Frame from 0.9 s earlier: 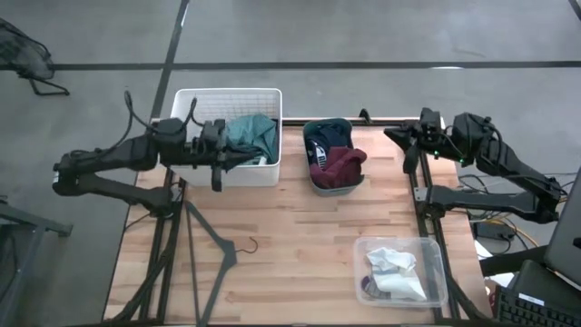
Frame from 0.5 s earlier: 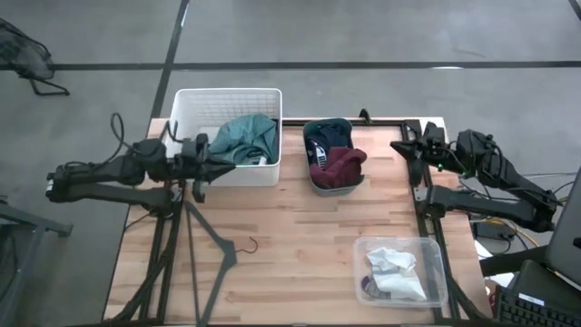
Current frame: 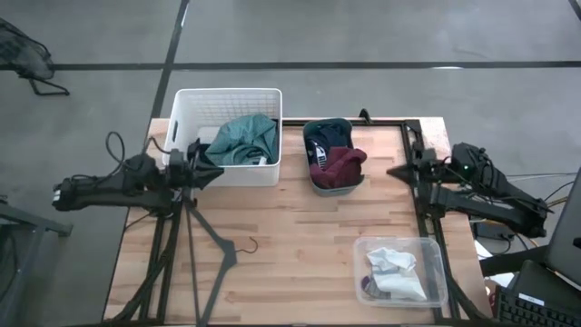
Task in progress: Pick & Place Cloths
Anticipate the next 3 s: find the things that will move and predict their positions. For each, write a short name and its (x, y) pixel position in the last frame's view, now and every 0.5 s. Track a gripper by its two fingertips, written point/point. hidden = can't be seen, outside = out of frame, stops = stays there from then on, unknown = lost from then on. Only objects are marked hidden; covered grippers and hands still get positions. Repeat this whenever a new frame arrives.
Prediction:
robot's right gripper: (386, 169)/(386, 169) (382, 179)/(382, 179) (374, 180)/(374, 180) (369, 184)/(369, 184) stops

